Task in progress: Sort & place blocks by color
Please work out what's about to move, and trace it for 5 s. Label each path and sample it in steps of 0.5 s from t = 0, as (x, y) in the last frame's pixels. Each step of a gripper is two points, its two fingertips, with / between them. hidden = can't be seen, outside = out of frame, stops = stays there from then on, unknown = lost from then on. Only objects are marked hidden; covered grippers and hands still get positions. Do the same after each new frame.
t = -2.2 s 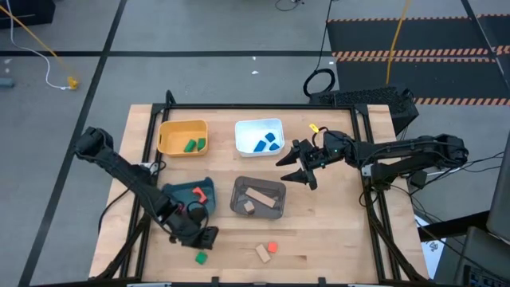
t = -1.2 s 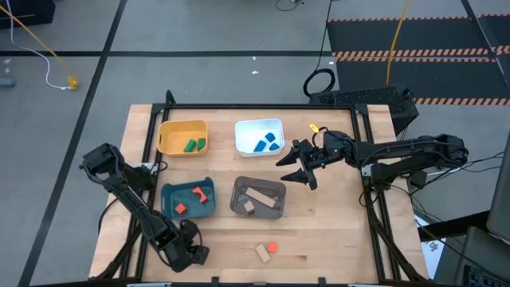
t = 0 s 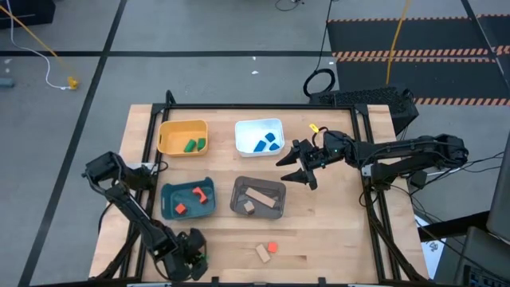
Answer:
green cube: (202, 257) (202, 258) (201, 251) (201, 247) (201, 245) hidden hidden (198, 246) hidden hidden hidden
robot's left gripper: (198, 254)/(205, 265) (200, 251)/(202, 265) (205, 240)/(207, 250) (205, 243)/(208, 252) (194, 254)/(205, 256) (196, 243)/(209, 245) (195, 245)/(208, 245) (196, 244)/(208, 245) (197, 243)/(207, 246) (201, 247)/(207, 249) (209, 244)/(214, 248)

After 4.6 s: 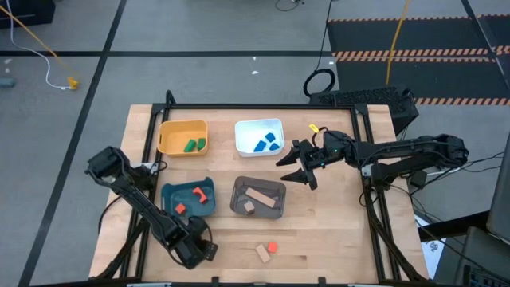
green cube: hidden hidden hidden (191, 145) (184, 139) (185, 138) hidden (172, 149) stops
robot's left gripper: (202, 247)/(208, 250) (213, 242)/(218, 247) (220, 207)/(224, 214) (198, 151)/(204, 156) (178, 135)/(186, 137) (183, 136)/(190, 136) (184, 137)/(194, 137) (214, 145)/(221, 151) (221, 172)/(223, 181) (219, 182)/(219, 191) (217, 188)/(216, 197)
robot's right gripper: (281, 177)/(277, 164) (281, 177)/(277, 164) (281, 177)/(277, 164) (281, 177)/(277, 164) (281, 177)/(277, 164) (281, 177)/(277, 164) (281, 177)/(277, 164) (281, 177)/(277, 164) (281, 177)/(277, 164) (281, 176)/(277, 164) (279, 189)/(275, 175)

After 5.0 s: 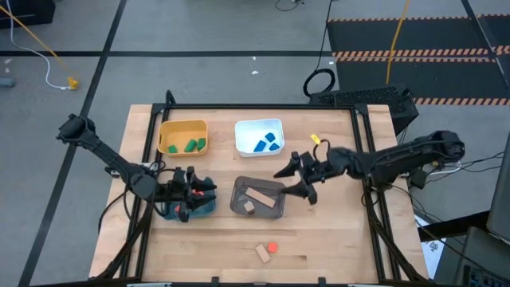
red cube: (272, 247) (272, 247) (272, 247) (272, 247) (272, 247) (272, 247) (272, 247) (269, 243) (265, 249) (256, 220) (248, 191)
robot's left gripper: (217, 188)/(216, 197) (217, 188)/(216, 197) (215, 194)/(214, 204) (212, 202)/(209, 212) (212, 202)/(210, 213) (212, 203)/(210, 213) (212, 203)/(210, 213) (212, 203)/(210, 213) (212, 201)/(210, 211) (218, 188)/(218, 197) (224, 172)/(226, 180)
robot's right gripper: (279, 189)/(275, 175) (274, 218)/(273, 204) (277, 251)/(276, 237) (271, 262)/(270, 245) (273, 256)/(273, 239) (273, 255)/(274, 239) (273, 254)/(274, 239) (271, 247)/(271, 240) (267, 253)/(267, 246) (256, 207)/(257, 200) (246, 184)/(247, 177)

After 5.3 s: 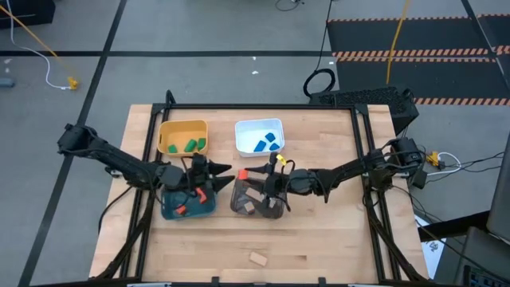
red cube: (242, 174) (242, 172) (243, 171) (243, 173) (238, 179) (207, 191) (195, 201) hidden hidden (194, 210) (194, 210)
robot's left gripper: (232, 167)/(235, 177) (244, 168)/(247, 178) (245, 171)/(247, 175) (245, 173)/(246, 175) (243, 177)/(244, 179) (210, 193)/(212, 195) (192, 202)/(194, 204) (191, 201)/(197, 206) (191, 202)/(198, 211) (190, 192)/(200, 197) (195, 194)/(203, 201)
robot's right gripper: (245, 176)/(246, 169) (245, 173)/(246, 167) (245, 174)/(246, 167) (245, 177)/(247, 167) (254, 188)/(257, 173) (264, 218)/(266, 204) (261, 241)/(262, 228) (260, 248)/(262, 236) (265, 258)/(266, 246) (266, 254)/(269, 241) (265, 267)/(266, 251)

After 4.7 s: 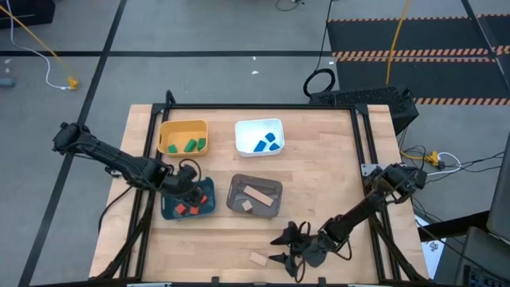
short wooden plank: (258, 259) (258, 259) (258, 259) (257, 257) (257, 255) (257, 254) (257, 253) (252, 255) (254, 208) (260, 188) (263, 186)
robot's left gripper: (193, 193)/(202, 198) (194, 197)/(202, 205) (194, 198)/(201, 207) (194, 203)/(201, 212) (195, 204)/(201, 213) (195, 204)/(201, 213) (196, 204)/(201, 213) (196, 204)/(202, 213) (205, 206)/(209, 215) (219, 200)/(219, 212) (220, 191)/(219, 204)
robot's right gripper: (269, 257)/(271, 245) (265, 267)/(265, 251) (265, 265)/(266, 249) (262, 273)/(262, 257) (258, 270)/(258, 254) (259, 265)/(260, 250) (259, 258)/(261, 247) (256, 259)/(257, 253) (260, 212)/(262, 206) (262, 188)/(264, 182) (257, 187)/(260, 180)

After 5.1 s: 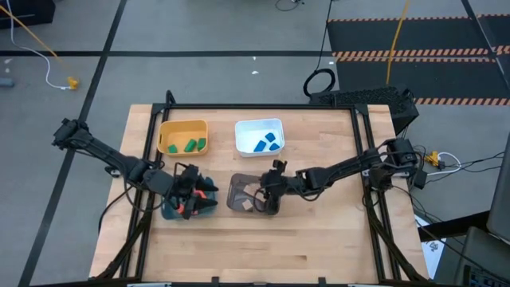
robot's left gripper: (219, 190)/(218, 203) (219, 188)/(217, 203) (201, 162)/(201, 177) (184, 146)/(185, 160) (183, 146)/(184, 159) (183, 147)/(184, 160) (183, 148)/(184, 160) (185, 151)/(188, 164) (201, 163)/(201, 176) stops
robot's right gripper: (257, 188)/(260, 179) (262, 183)/(265, 169) (287, 172)/(291, 159) (296, 174)/(298, 162) (300, 176)/(302, 165) (303, 176)/(305, 165) (308, 168)/(311, 156) (311, 165)/(315, 153) stops

